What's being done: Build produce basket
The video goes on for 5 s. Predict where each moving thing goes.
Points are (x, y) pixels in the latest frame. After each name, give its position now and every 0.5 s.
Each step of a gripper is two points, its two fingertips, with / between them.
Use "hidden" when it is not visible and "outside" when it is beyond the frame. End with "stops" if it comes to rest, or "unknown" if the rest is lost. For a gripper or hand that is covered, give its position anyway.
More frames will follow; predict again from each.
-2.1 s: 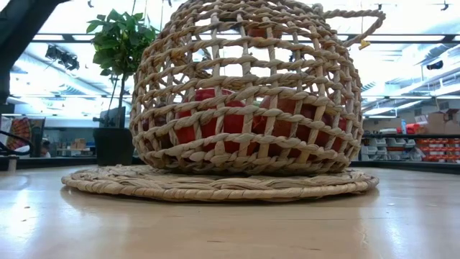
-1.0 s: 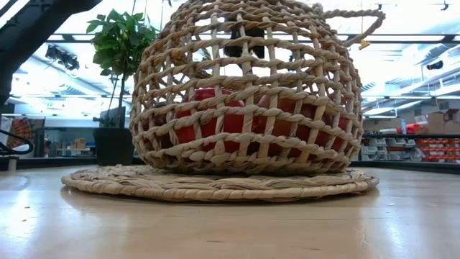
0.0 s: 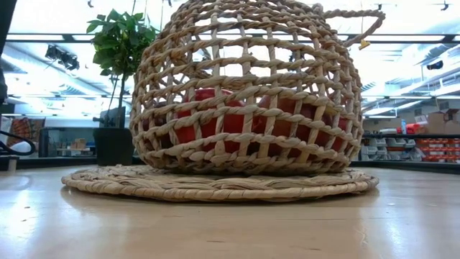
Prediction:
red tomato: hidden hidden hidden hidden hidden hidden hidden hidden hidden (175, 73) (157, 1)
robot's left gripper: outside (146, 3)/outside (98, 87)/(112, 79) (114, 133)/(135, 129) (141, 131)/(160, 121) (148, 127)/(165, 117) (167, 140)/(184, 133) (161, 158)/(180, 151) (164, 148)/(181, 138) (168, 77)/(178, 55) outside

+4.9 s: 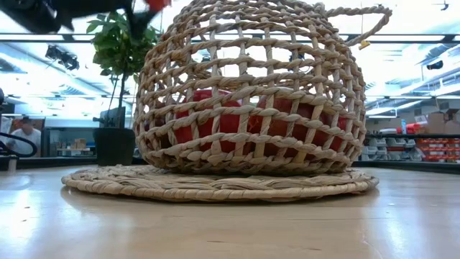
red tomato: (157, 1) hidden hidden hidden hidden hidden hidden hidden (247, 61) (246, 59) (254, 33)
robot's left gripper: (166, 4)/outside outside outside outside outside outside outside (277, 15)/(279, 31) (254, 73)/(255, 81) (247, 80)/(260, 76) (262, 37)/(276, 26)
robot's right gripper: outside outside outside outside outside outside outside outside outside outside outside/(308, 23)

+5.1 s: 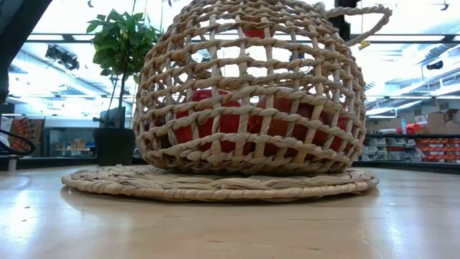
red tomato: (257, 27) (258, 27) (258, 26) (260, 24) (262, 24) (262, 24) (264, 22) (266, 33) (269, 59) (272, 85) (274, 100)
robot's left gripper: (263, 37)/(275, 28) (262, 39)/(274, 30) (261, 37)/(275, 24) (261, 37)/(275, 25) (270, 34)/(281, 24) (267, 32)/(279, 22) (271, 31)/(282, 21) (270, 30)/(281, 20) (273, 24)/(288, 14) (269, 18)/(281, 18) (272, 9)/(287, 4)
robot's right gripper: outside/(302, 32) (265, 13)/(274, 47) (267, 12)/(276, 44) outside/(275, 29) (260, 11)/(267, 46) (257, 4)/(263, 38) (260, 3)/(265, 38) (260, 1)/(266, 38) (255, 2)/(262, 45) outside/(262, 38) outside/(272, 25)

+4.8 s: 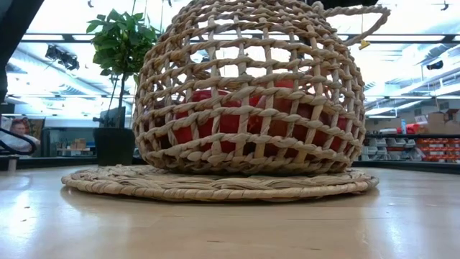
robot's left gripper: (270, 17)/(283, 15) (267, 13)/(283, 7) (248, 7)/(266, 0) (212, 37)/(231, 28) (196, 66)/(215, 59) (200, 120)/(221, 114) (199, 140)/(221, 134) (190, 150)/(212, 147) (183, 159)/(204, 157) (185, 158)/(200, 157) (194, 149)/(203, 148)
robot's right gripper: outside/(269, 28) outside/(283, 20) outside/(293, 17) outside/(295, 28) outside/(294, 28) outside/(293, 26) outside/(292, 22) stops

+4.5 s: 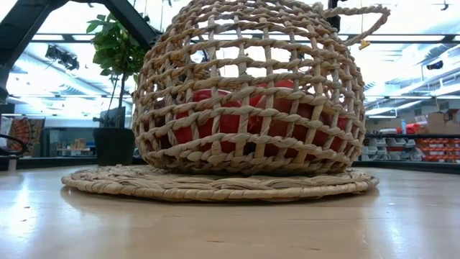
purple vegetable with green stem: hidden hidden hidden hidden (238, 47) (229, 11) hidden hidden hidden hidden (219, 96)
robot's left gripper: (185, 158)/(200, 157) (194, 149)/(203, 148) (220, 121)/(225, 118) (231, 102)/(234, 99) (239, 34)/(240, 29) outside outside outside outside outside (234, 1)/outside
robot's right gripper: outside/(292, 19) outside/(292, 19) outside/(292, 19) outside/(292, 19) outside/(291, 18) outside/(290, 17) outside/(297, 4) outside stops

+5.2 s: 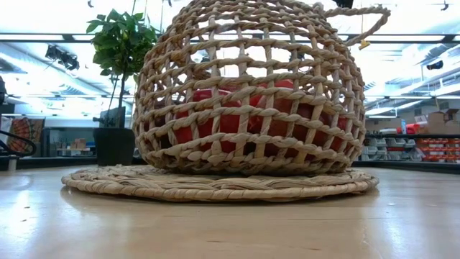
purple vegetable with green stem: (219, 96) (212, 98) (207, 99) stops
robot's left gripper: (236, 2)/outside outside outside outside (134, 53)/(134, 49) (125, 62)/(125, 62) (125, 65)/(125, 64) stops
robot's right gripper: outside outside outside/(327, 2) outside/(346, 11) (358, 3)/(356, 46) (363, 14)/(361, 56) (352, 46)/(353, 88) (355, 56)/(349, 82) (348, 64)/(358, 79) (350, 85)/(366, 95) (348, 88)/(359, 96)

